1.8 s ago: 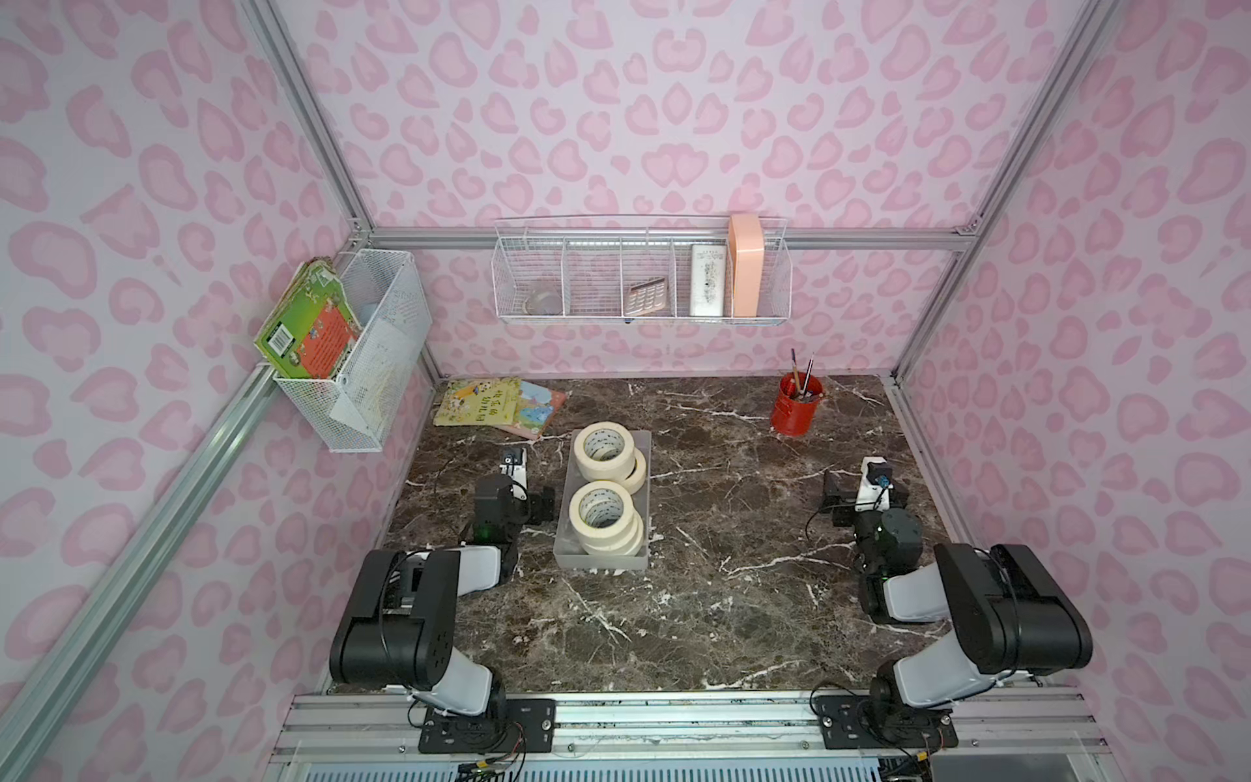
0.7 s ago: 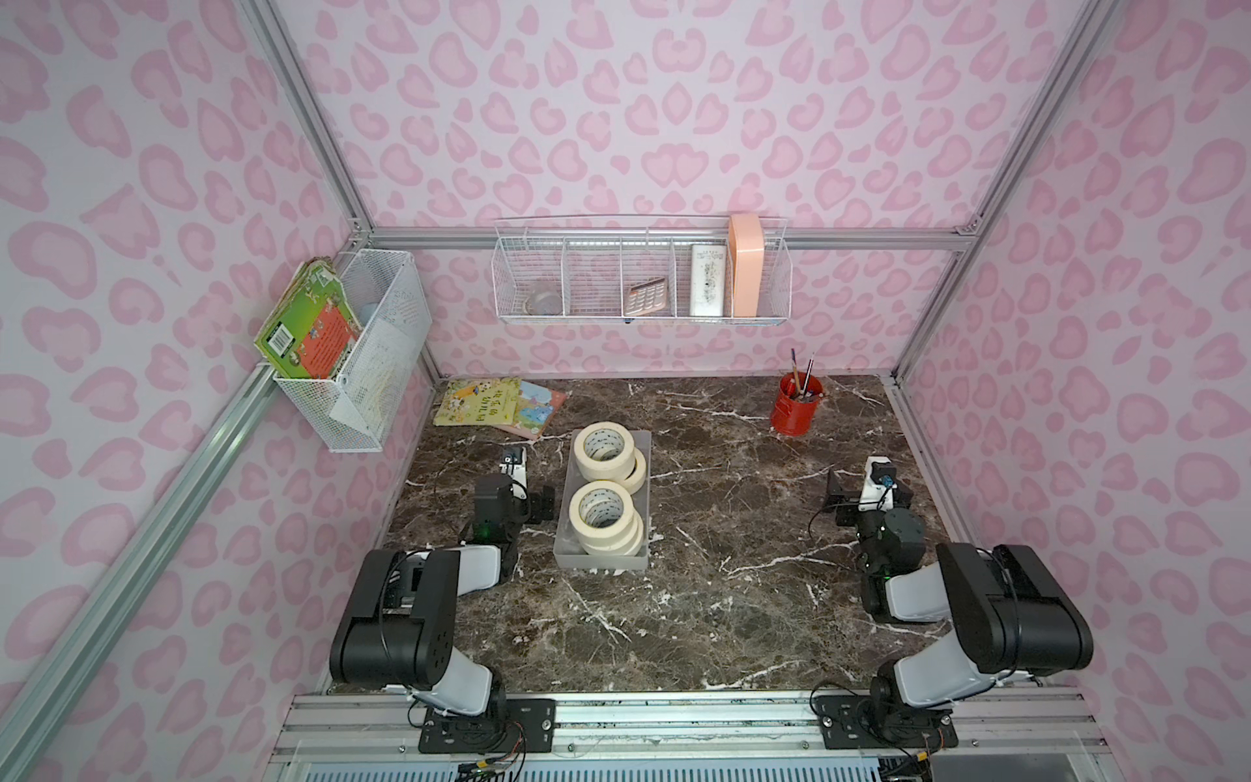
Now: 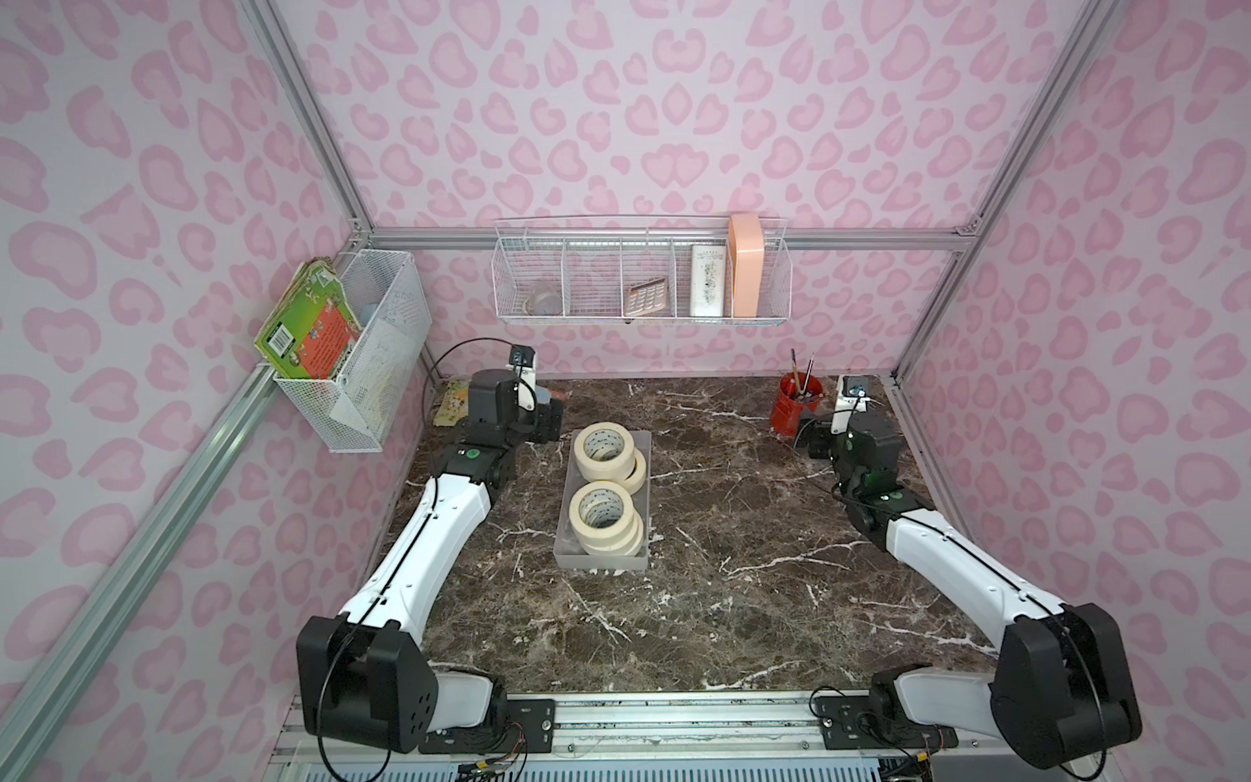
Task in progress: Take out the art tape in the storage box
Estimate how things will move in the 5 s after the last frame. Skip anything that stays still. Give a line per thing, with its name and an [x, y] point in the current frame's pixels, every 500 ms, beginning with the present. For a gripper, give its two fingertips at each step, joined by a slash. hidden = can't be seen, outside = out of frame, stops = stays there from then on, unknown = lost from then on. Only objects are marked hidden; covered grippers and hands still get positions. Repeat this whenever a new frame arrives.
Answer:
cream masking tape roll: [604, 450] [604, 450] [607, 448] [620, 446] [662, 448] [676, 446] [709, 449] [812, 474] [840, 465] stops
left gripper: [497, 403]/[559, 403] [548, 425]/[595, 432] [574, 433]/[602, 439] [603, 438]/[615, 442] [648, 436]/[658, 442] [639, 429]/[668, 439] [618, 417]/[668, 430] [567, 460]/[619, 468] [559, 488]/[606, 494] [561, 497]/[597, 501] [580, 483]/[597, 487]
right gripper: [803, 416]/[864, 414] [788, 444]/[840, 439] [760, 449]/[807, 440] [726, 445]/[767, 433] [679, 429]/[705, 418] [692, 434]/[709, 427] [726, 443]/[738, 440] [827, 465]/[838, 463] [853, 460]/[867, 456] [799, 453]/[839, 449] [725, 459]/[765, 448]

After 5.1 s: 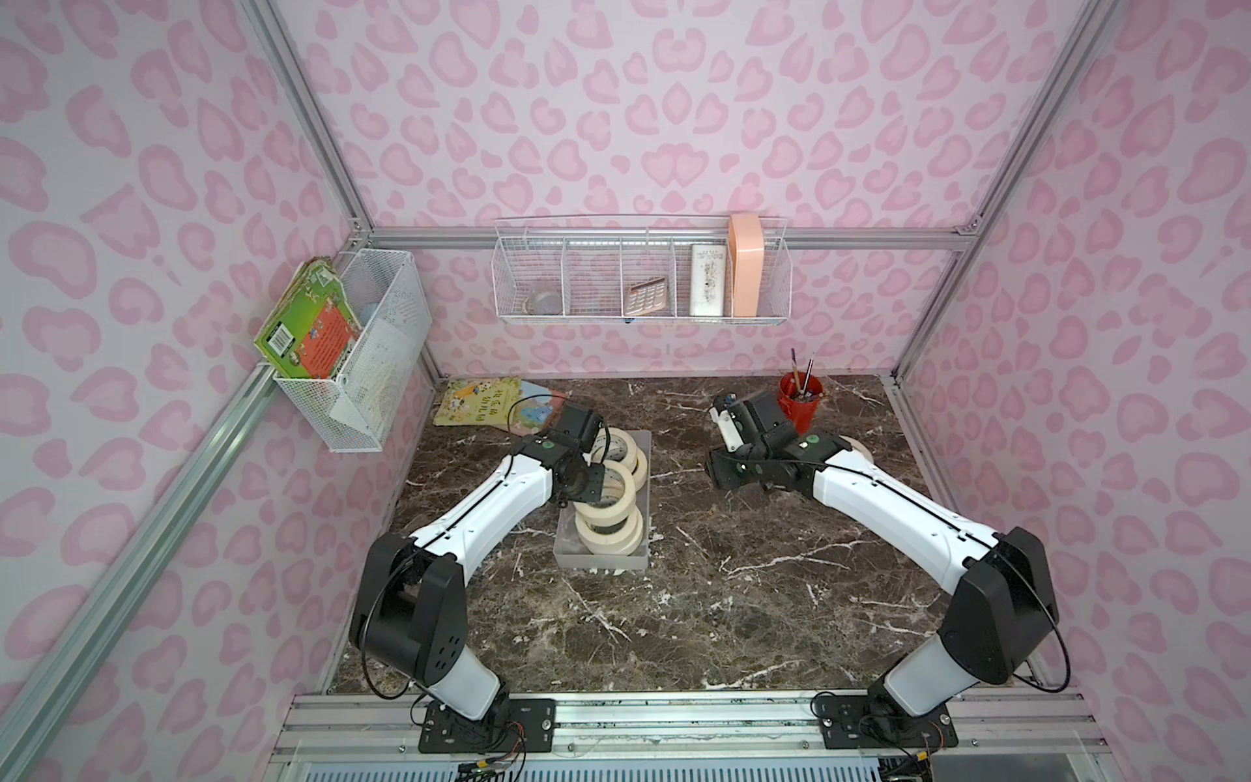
cream masking tape roll: [604, 493] [641, 473] [659, 467] [725, 459] [760, 459] [779, 461] [780, 461] hidden hidden [780, 461] [780, 461]
cream masking tape roll: [610, 457] hidden hidden [610, 457] [610, 457] [610, 457] [610, 457] [610, 457] [622, 459] [641, 461] [656, 461]
left gripper: [584, 479]/[598, 483] [625, 459]/[637, 465] [639, 454]/[653, 459] [619, 436]/[671, 447] [575, 439]/[624, 444] [557, 441]/[602, 443] [572, 443]/[606, 445] [586, 445]/[605, 449] [605, 447]/[618, 452] [628, 450]/[639, 456] [628, 445]/[652, 456]
right gripper: [710, 461]/[749, 448] [667, 452]/[696, 442] [674, 456]/[686, 452] [739, 452]/[751, 448] [772, 452]/[785, 449] [790, 445]/[816, 443] [767, 453]/[808, 448] [748, 469]/[790, 460] [711, 461]/[749, 452] [665, 444]/[696, 434] [675, 450]/[692, 444]

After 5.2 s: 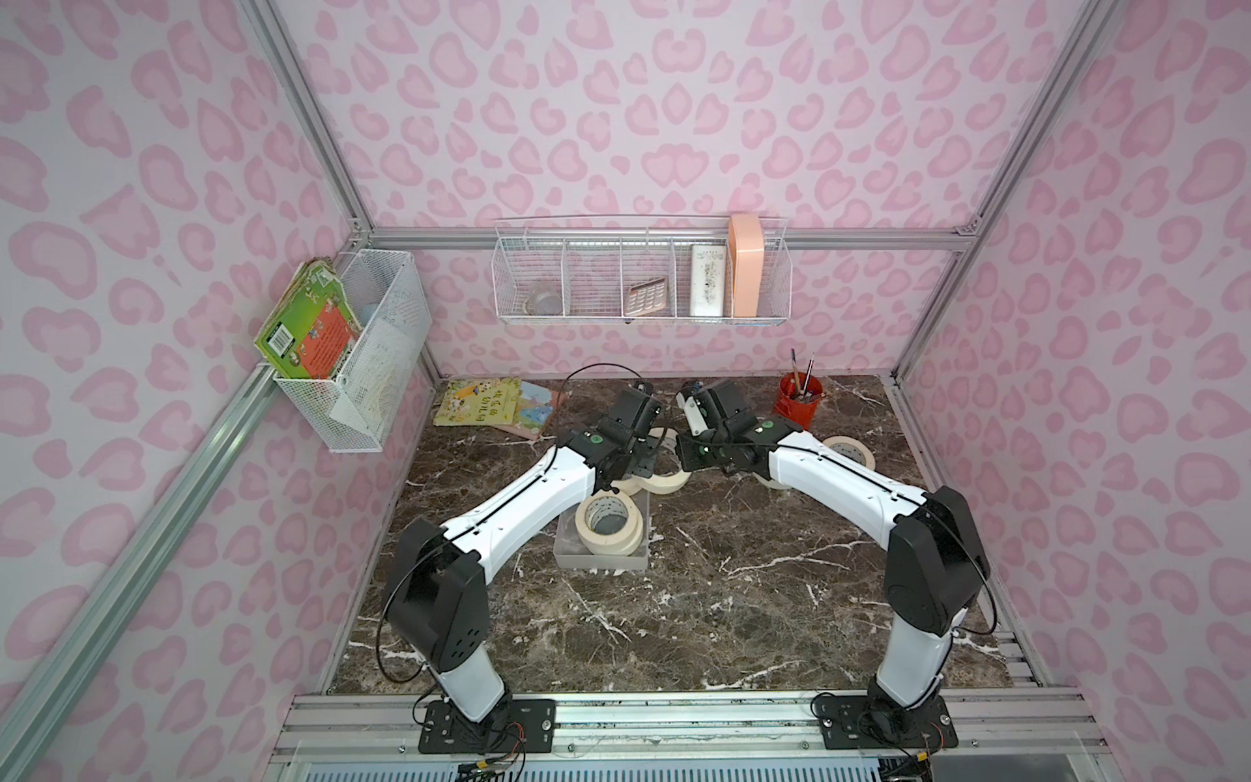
cream masking tape roll: [661, 461] [731, 481] [860, 522] [862, 514] stops
cream masking tape roll: [608, 522] [608, 522] [608, 522] [608, 522] [608, 522] [608, 522] [610, 508] [619, 482] [637, 483] [655, 475] [756, 512]
left gripper: [628, 444]/[657, 456] [612, 440]/[665, 454] [565, 485]/[616, 493] [563, 497]/[610, 500] [566, 503]/[603, 505] [577, 504]/[603, 508] [593, 490]/[606, 496] [604, 467]/[616, 473] [618, 469]/[635, 476] [612, 459]/[653, 469] [584, 479]/[631, 487]
right gripper: [678, 452]/[690, 448] [747, 475]/[758, 471] [876, 518]/[889, 518] [874, 510]/[893, 514] [859, 486]/[892, 491] [779, 468]/[821, 465] [704, 478]/[743, 468] [670, 477]/[701, 465] [654, 472]/[674, 463] [672, 467]/[684, 463] [770, 506]/[784, 504]

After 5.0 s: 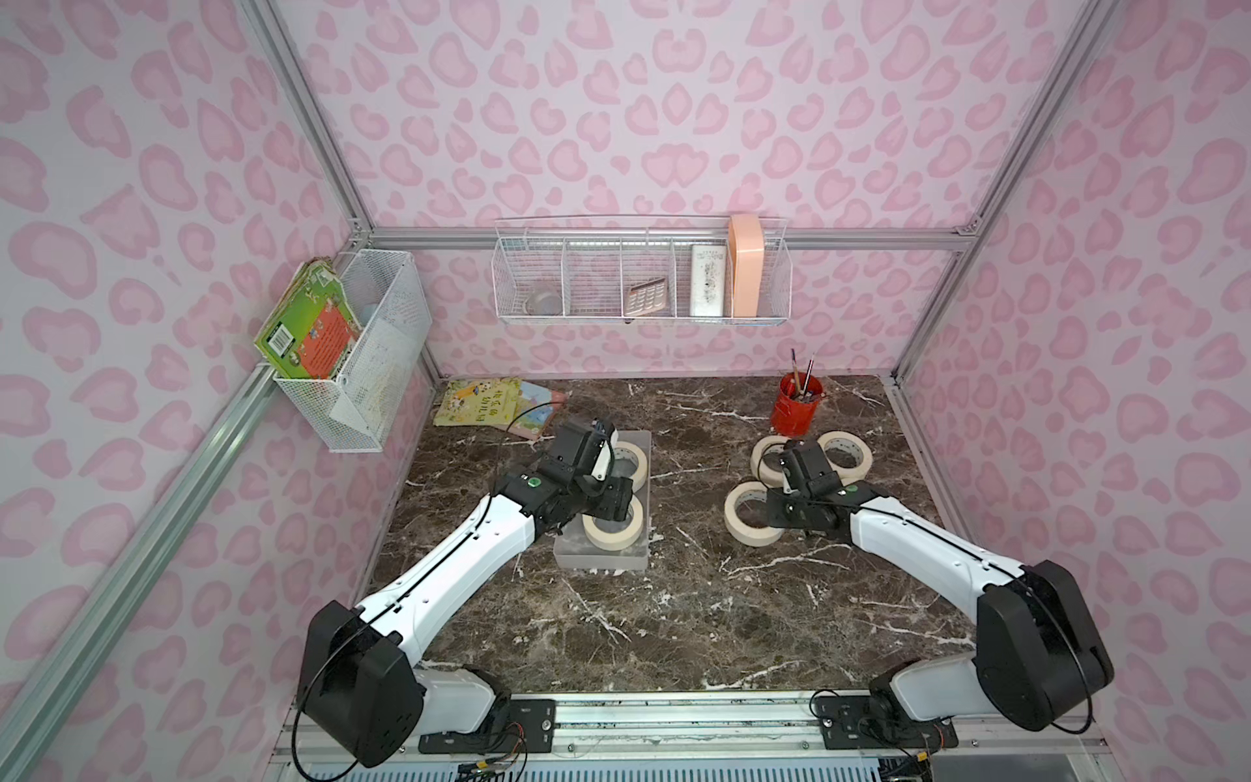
cream masking tape roll: [756, 512] [792, 516] stops
cream masking tape roll: [612, 520] [612, 520] [612, 520] [612, 520] [613, 517] [619, 495] [636, 489] [651, 479] [708, 459] stops
left gripper: [584, 479]/[631, 487] [575, 502]/[622, 508] [582, 504]/[622, 510] [592, 506]/[616, 512] [597, 503]/[611, 509] [604, 481]/[616, 487] [612, 476]/[634, 483] [608, 467]/[649, 477] [592, 461]/[641, 469] [579, 469]/[628, 477] [585, 463]/[625, 469]
right gripper: [770, 506]/[784, 504] [803, 510]/[819, 510] [801, 475]/[844, 475] [770, 491]/[813, 487] [746, 492]/[789, 485] [687, 476]/[724, 463] [661, 471]/[687, 462] [669, 473]/[680, 469] [721, 454]/[733, 450] [725, 448]/[739, 446] [729, 455]/[758, 450]

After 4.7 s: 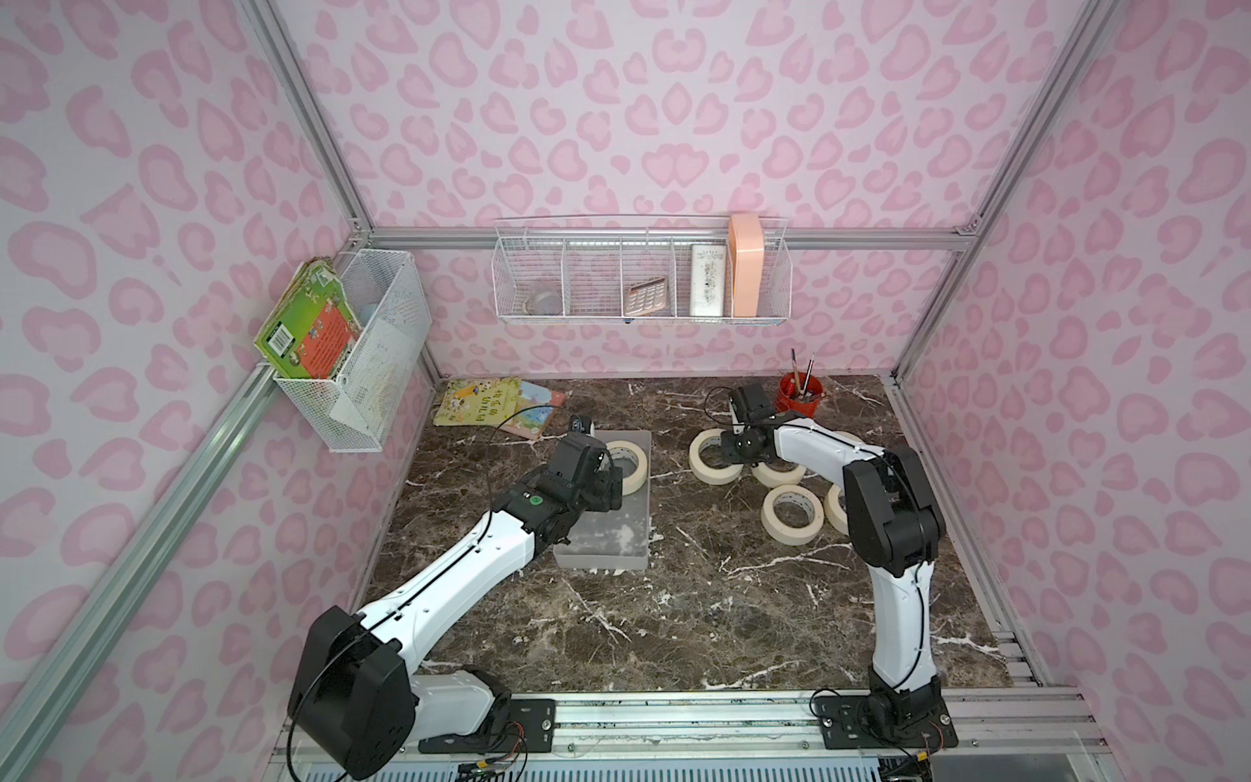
cream masking tape roll: [620, 469] [620, 469] [620, 469] [616, 466] [623, 470] [639, 479] [651, 477] [701, 496] [729, 518] stops
left gripper: [577, 467]/[623, 473] [592, 460]/[626, 465] [605, 457]/[624, 463] [605, 454]/[617, 460] [612, 457]/[624, 463] [627, 465]/[640, 471] [618, 462]/[650, 471] [589, 458]/[638, 466] [556, 468]/[610, 475] [549, 474]/[604, 479] [531, 485]/[588, 488]
right gripper: [723, 448]/[745, 444] [733, 462]/[769, 455] [740, 472]/[783, 464] [725, 473]/[767, 464] [688, 470]/[725, 459] [664, 472]/[684, 465] [670, 471]/[682, 467] [718, 493]/[730, 489] [742, 515]/[755, 512] [740, 509]/[771, 505] [789, 506]/[835, 507]

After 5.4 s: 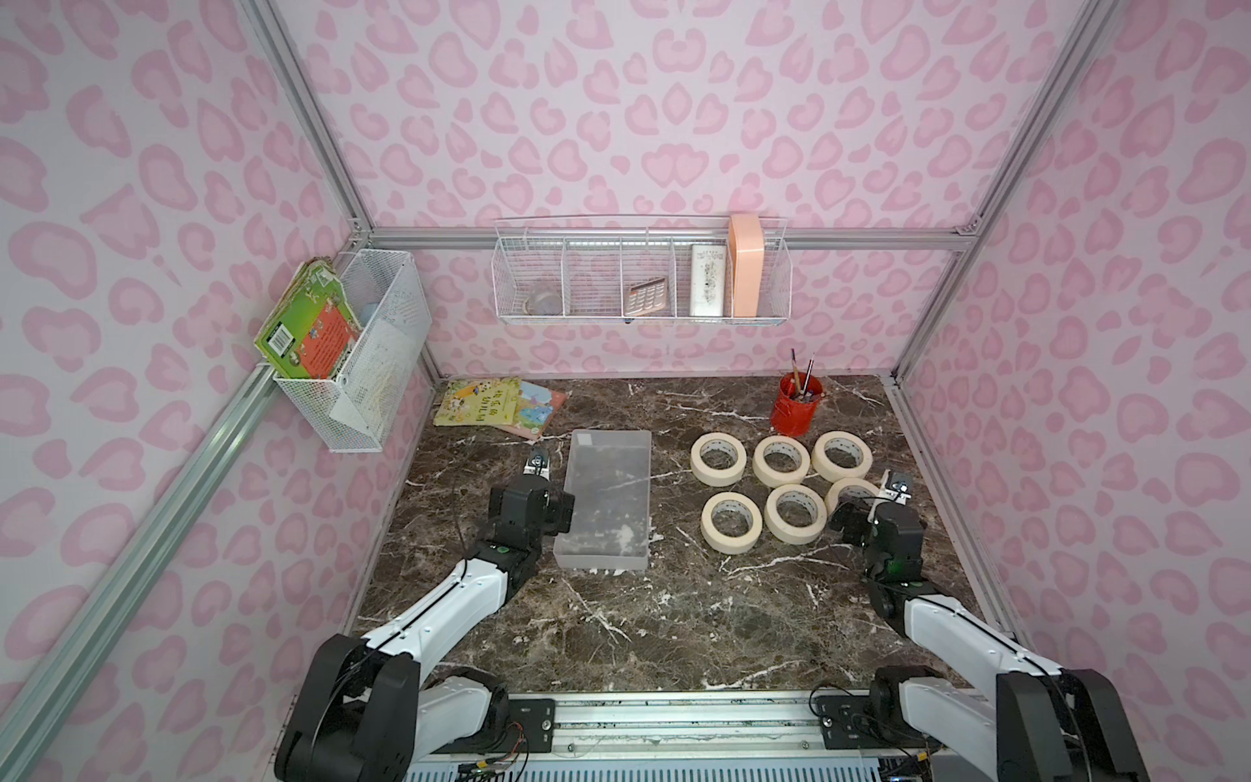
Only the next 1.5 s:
left gripper: [514, 495]/[573, 497] [506, 493]/[567, 495] [493, 489]/[554, 489] [489, 487]/[549, 487]
right gripper: [835, 506]/[891, 510] [839, 493]/[901, 495] [839, 482]/[901, 484] [839, 475]/[901, 477]

